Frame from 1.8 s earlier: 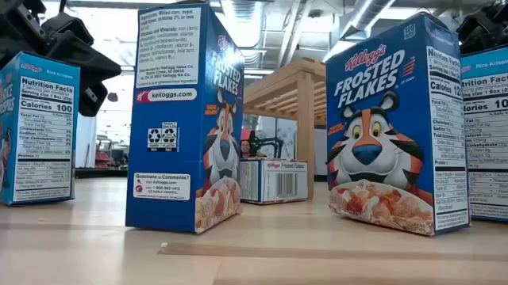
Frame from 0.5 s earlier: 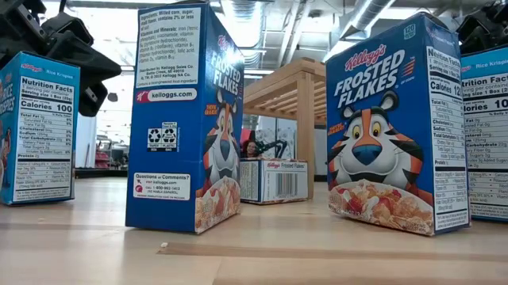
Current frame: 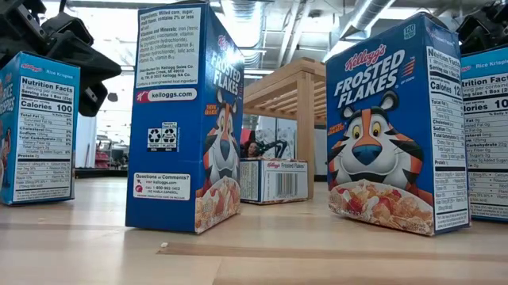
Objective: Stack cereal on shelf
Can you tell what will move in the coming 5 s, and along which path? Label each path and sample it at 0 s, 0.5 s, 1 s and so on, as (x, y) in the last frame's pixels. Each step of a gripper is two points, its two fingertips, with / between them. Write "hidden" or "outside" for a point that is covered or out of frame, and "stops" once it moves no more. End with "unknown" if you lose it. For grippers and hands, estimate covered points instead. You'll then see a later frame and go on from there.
robot's left gripper: (120, 72)/(120, 72) (128, 74)/(128, 74) (134, 63)/(134, 63) (130, 69)/(130, 69) (129, 53)/(128, 50) (118, 28)/(117, 25) outside outside outside outside outside
robot's right gripper: (414, 84)/(406, 96) (414, 84)/(406, 96) (416, 23)/(405, 45) outside/(412, 21) outside outside outside outside (471, 21)/(465, 45) (477, 46)/(473, 62) (468, 94)/(467, 104)

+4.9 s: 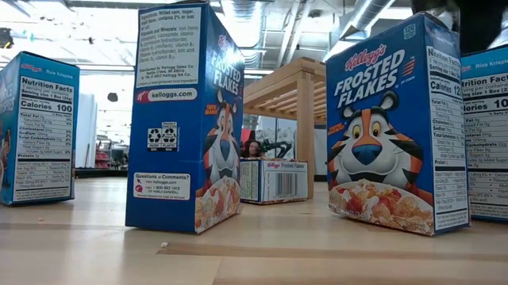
green Apple Jacks box: hidden hidden hidden (479, 99) (435, 65) (392, 30) (343, 21) (295, 46) (286, 61) stops
robot's right gripper: (468, 76)/(466, 90) (464, 126)/(460, 132) (457, 136)/(453, 139) (466, 128)/(460, 133) (493, 69)/(483, 85) outside/(420, 15) (351, 21)/(345, 29) (305, 46)/(298, 48) (292, 59)/(284, 58) (294, 58)/(285, 58) (293, 55)/(281, 54)

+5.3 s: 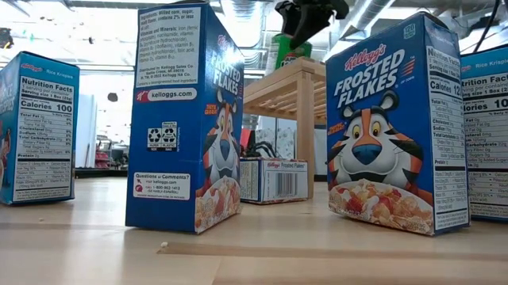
robot's left gripper: outside outside outside outside (197, 40)/(212, 30) (239, 98)/(239, 97) (248, 128)/(248, 128) (249, 146)/(249, 146) (248, 158)/(248, 158) (233, 165)/(233, 165) (197, 167)/(197, 167)
robot's right gripper: (292, 55)/(280, 54) (289, 48)/(278, 46) (285, 50)/(276, 46) (283, 74)/(277, 72) (317, 20)/(315, 22) (350, 4)/(350, 11) (358, 8)/(358, 16) stops

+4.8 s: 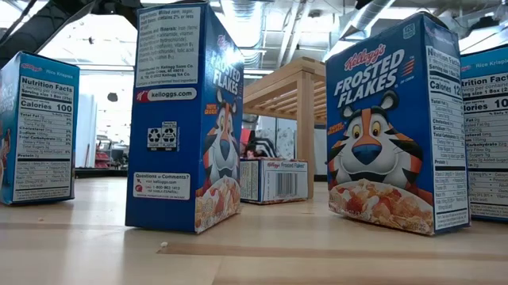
robot's left gripper: (214, 166)/(214, 166) (172, 156)/(172, 156) (165, 129)/(165, 129) (147, 156)/(147, 156) (164, 142)/(164, 142) (159, 162)/(159, 162) (132, 172)/(132, 172) (129, 130)/(129, 130) (114, 143)/(114, 143) (105, 164)/(105, 164) (55, 181)/(55, 181)
robot's right gripper: (357, 9)/(357, 17) (357, 8)/(357, 17) (354, 10)/(354, 18) (352, 23)/(351, 32) (351, 21)/(349, 31) (350, 15)/(346, 27) (348, 15)/(345, 26) (325, 7)/(322, 21) (322, 17)/(319, 31) stops

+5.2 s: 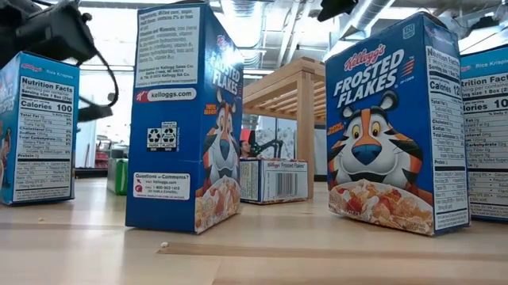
robot's left gripper: (65, 177)/(65, 177) (146, 94)/(146, 94) (157, 75)/(165, 66) (157, 85)/(170, 72) (156, 88)/(169, 76) (156, 89)/(168, 76) (151, 93)/(163, 81) stops
robot's right gripper: (323, 14)/(319, 28) (361, 12)/(350, 31) outside outside outside/(501, 85) outside/(461, 88) outside/(419, 103) (476, 62)/(400, 92) outside/(430, 68) outside/(428, 70) outside/(436, 108)

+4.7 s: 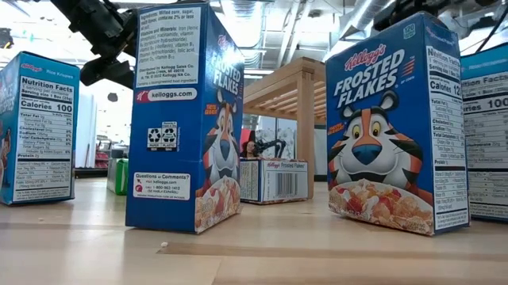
light blue Rice Krispies box: (483, 134) (480, 133) (477, 131) (464, 100) (407, 1) (334, 11) (316, 27) (308, 39) (304, 44) stops
robot's right gripper: outside/(435, 95) outside/(441, 122) outside/(457, 122) outside/(471, 94) outside/(386, 1) (342, 3)/(330, 10) (326, 33)/(315, 38) (315, 37)/(301, 43) (313, 43)/(296, 48) (327, 30)/(307, 40) (365, 11)/(352, 32)

